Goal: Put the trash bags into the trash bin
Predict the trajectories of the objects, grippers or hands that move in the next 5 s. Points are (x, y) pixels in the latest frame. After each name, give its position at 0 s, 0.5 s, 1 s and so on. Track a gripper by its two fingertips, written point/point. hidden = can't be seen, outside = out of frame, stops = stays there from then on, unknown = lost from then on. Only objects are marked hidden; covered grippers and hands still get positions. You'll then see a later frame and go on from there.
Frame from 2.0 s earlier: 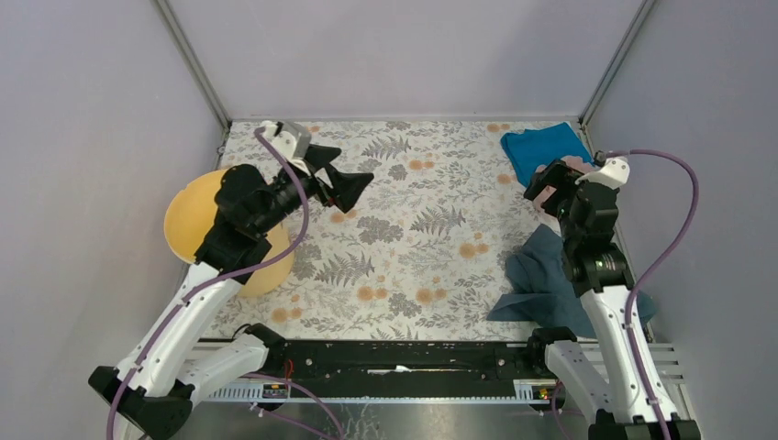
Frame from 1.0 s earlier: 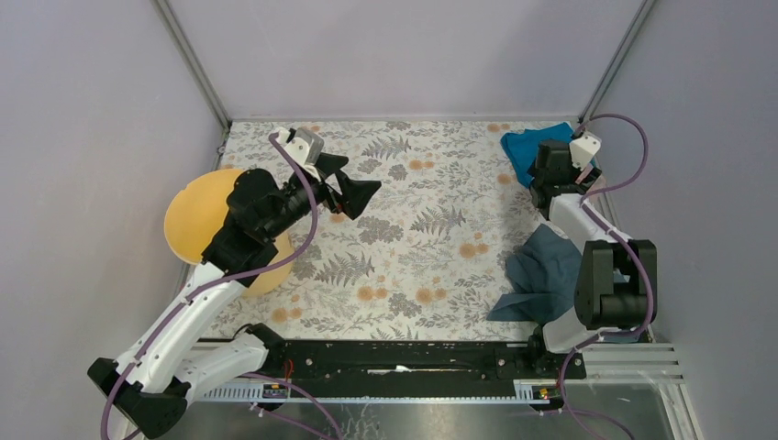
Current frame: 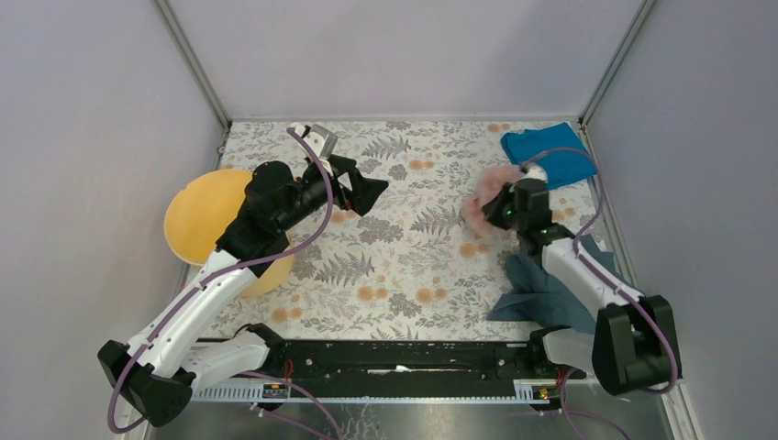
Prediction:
pink plastic trash bag: (495, 202) (433, 244) (424, 258) (428, 265) (421, 246) (394, 229) (419, 253) (453, 227) (448, 236) (434, 255) (433, 259)
robot's left gripper: (357, 162)/(388, 181) (364, 197)/(392, 200) (405, 236)/(434, 239) (408, 241)/(431, 245) (401, 209)/(401, 209) (407, 214)/(407, 214) (432, 225)/(432, 225) (428, 230)/(428, 230) (411, 245)/(411, 245) (418, 229)/(418, 229) (394, 237)/(394, 237)
robot's right gripper: (484, 208)/(484, 208) (438, 266)/(438, 266) (438, 286)/(438, 286) (441, 279)/(441, 279) (438, 287)/(441, 287) (428, 243)/(444, 238) (434, 250)/(444, 248) (457, 223)/(457, 223) (448, 238)/(448, 238) (435, 258)/(435, 258) (437, 249)/(454, 248)

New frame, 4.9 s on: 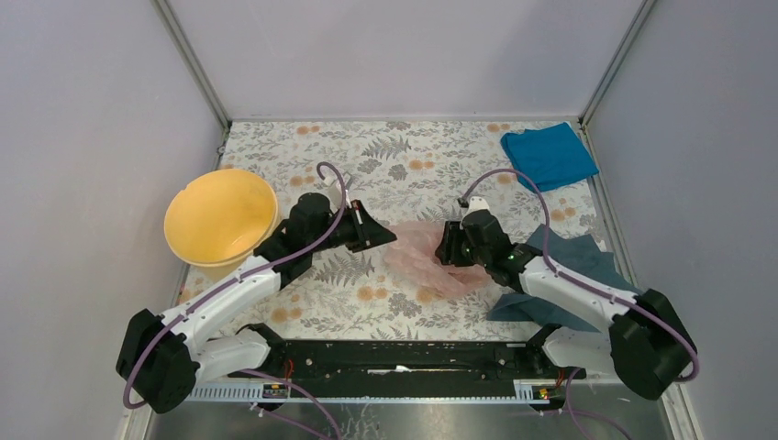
pink plastic trash bag: (434, 259) (430, 259) (420, 265) (401, 276) (397, 280) (399, 281) (399, 281) (376, 261) (405, 248) (403, 255) (416, 256)
robot's left gripper: (395, 236)/(395, 236) (379, 241)/(379, 241) (376, 253)/(376, 253) (382, 262)/(382, 262) (367, 254)/(396, 252) (407, 272)/(438, 292) (421, 290)/(449, 316) (408, 273)/(409, 274) (396, 222)/(396, 222) (404, 236)/(404, 236) (405, 245)/(405, 245)
robot's right gripper: (436, 252)/(450, 251) (457, 239)/(487, 237) (442, 260)/(457, 258) (405, 281)/(420, 276) (429, 250)/(459, 244) (478, 229)/(513, 229) (497, 230)/(533, 232) (481, 237)/(517, 237) (449, 243)/(475, 249) (439, 245)/(460, 255) (440, 255)/(440, 255)

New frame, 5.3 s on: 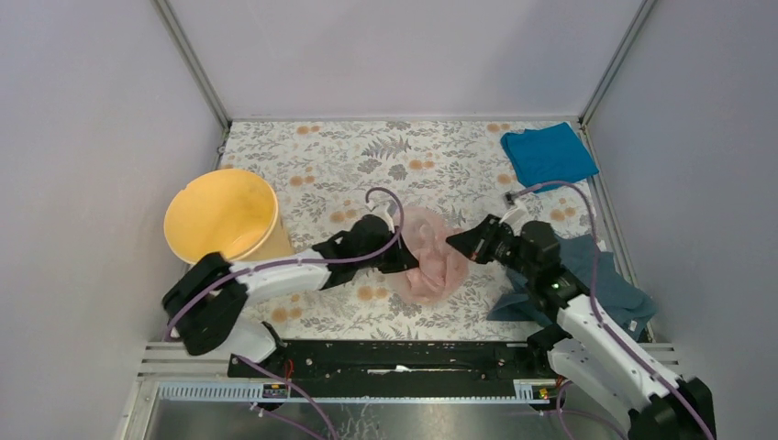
pink plastic trash bag: (428, 254) (437, 249) (440, 249) (441, 250) (436, 241) (426, 234) (419, 176) (421, 102) (425, 166) (425, 135) (435, 130)
robot's left gripper: (417, 262)/(417, 262) (410, 265)/(421, 265) (369, 223)/(402, 222) (383, 229)/(410, 231) (392, 222)/(392, 222) (358, 216)/(358, 216) (379, 149)/(379, 149) (360, 166)/(360, 166) (337, 87)/(337, 87) (358, 242)/(358, 242) (316, 114)/(316, 114)
robot's right gripper: (447, 239)/(447, 239) (451, 236)/(451, 236) (470, 246)/(470, 246) (473, 250)/(473, 250) (477, 250)/(477, 250) (485, 241)/(485, 241) (470, 168)/(470, 168) (474, 154)/(474, 154) (505, 83)/(505, 83) (467, 233)/(467, 233) (517, 127)/(517, 127)

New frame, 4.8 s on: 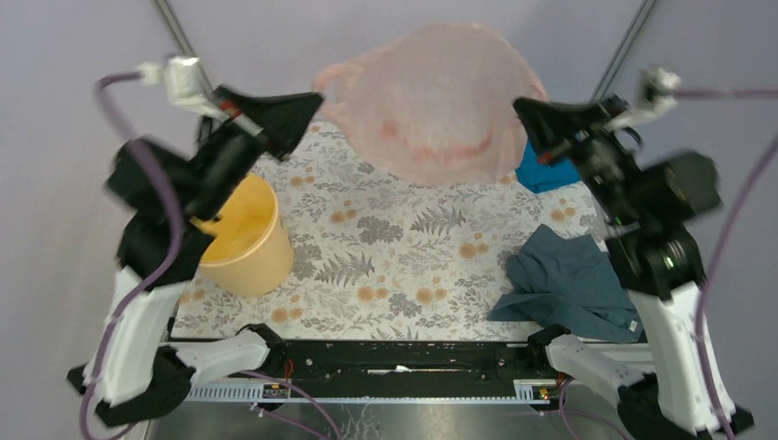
pink plastic trash bag: (435, 105) (434, 182) (390, 105) (426, 166) (409, 207) (397, 237) (404, 243) (422, 231) (437, 226) (455, 223) (470, 220)
yellow trash bin: (229, 231) (229, 231) (229, 231) (229, 231) (229, 231) (229, 231) (229, 231) (229, 231) (229, 231) (231, 232) (266, 231)
robot's left gripper: (327, 92)/(327, 92) (360, 229)/(360, 229) (286, 134)/(286, 134) (347, 193)/(347, 193) (364, 179)/(364, 179) (410, 173)/(410, 173) (415, 165)/(415, 165) (410, 167)/(425, 166) (271, 190)/(315, 182) (261, 216)/(296, 210) (298, 208)/(301, 208)
robot's right gripper: (512, 97)/(512, 97) (465, 225)/(465, 225) (504, 125)/(504, 125) (460, 184)/(460, 184) (444, 178)/(444, 178) (409, 186)/(412, 184) (404, 197)/(415, 190) (402, 176)/(402, 176) (441, 167)/(441, 167) (458, 170)/(458, 170) (472, 167)/(472, 167)

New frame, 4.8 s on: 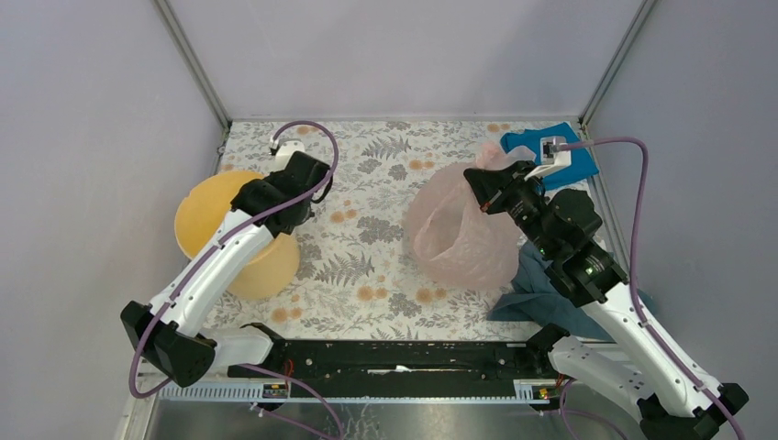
pink plastic trash bag: (466, 221) (479, 219) (531, 201) (513, 143) (421, 136) (336, 144) (368, 177) (391, 186) (382, 191) (389, 194) (387, 198)
yellow trash bin: (237, 233) (326, 226) (365, 230) (375, 231) stops
robot's left gripper: (287, 209)/(294, 208) (369, 208)/(371, 208) (420, 226)/(444, 232) (355, 211)/(393, 220) (286, 229)/(317, 229) (304, 225)/(333, 241) (314, 226)/(347, 243) (309, 201)/(346, 212) (358, 209)/(392, 215) (358, 229)/(393, 235) (283, 151)/(327, 144)
robot's right gripper: (467, 169)/(467, 169) (484, 164)/(484, 164) (558, 152)/(558, 152) (452, 80)/(452, 80) (371, 49)/(371, 49) (438, 117)/(438, 117) (449, 165)/(449, 165) (459, 171)/(459, 171) (436, 168)/(436, 168) (409, 171)/(409, 171) (412, 182)/(412, 182)

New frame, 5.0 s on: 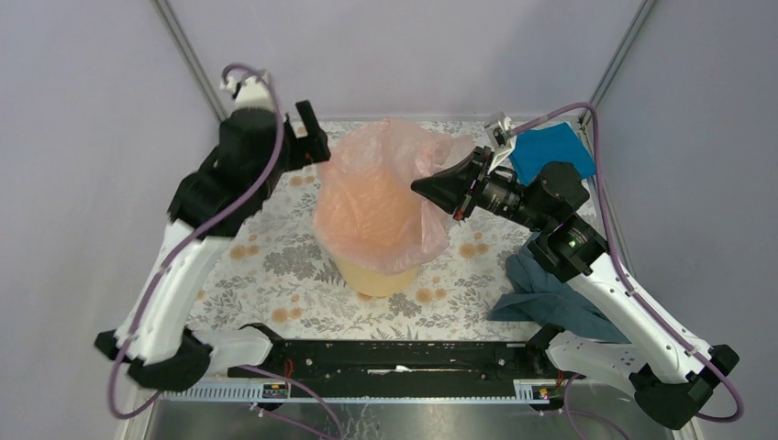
pink plastic trash bag: (387, 198) (385, 201) (395, 204) (395, 202) (397, 202) (397, 201) (385, 209) (379, 208) (377, 215) (371, 226) (368, 226)
robot's left gripper: (284, 144)/(327, 135) (353, 146)/(365, 145) (372, 207)/(377, 208) (355, 220)/(373, 221) (336, 203)/(368, 213) (386, 226)/(406, 239) (359, 228)/(387, 233) (331, 198)/(364, 205) (372, 133)/(398, 128) (367, 210)/(379, 209) (341, 182)/(375, 181)
robot's right gripper: (412, 182)/(412, 182) (412, 185)/(412, 185) (397, 186)/(397, 186) (396, 180)/(396, 180) (397, 181)/(397, 181) (389, 176)/(389, 176) (362, 186)/(362, 186) (373, 213)/(373, 213) (374, 234)/(374, 234) (373, 230)/(373, 230) (374, 211)/(374, 211)

